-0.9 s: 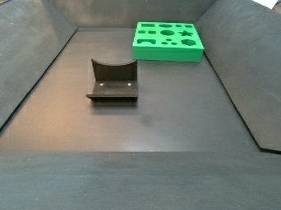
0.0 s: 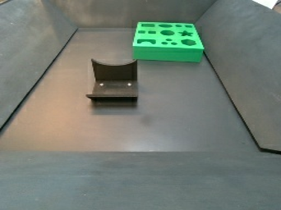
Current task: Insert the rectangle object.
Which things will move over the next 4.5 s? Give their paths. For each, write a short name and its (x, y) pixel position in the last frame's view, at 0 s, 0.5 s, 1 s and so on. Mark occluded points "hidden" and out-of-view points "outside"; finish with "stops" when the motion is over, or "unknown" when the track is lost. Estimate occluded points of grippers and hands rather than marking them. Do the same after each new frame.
yellow rectangular peg: hidden hidden hidden (143, 5) (143, 6) (143, 7) (145, 9) (146, 11) (148, 12) (148, 13)

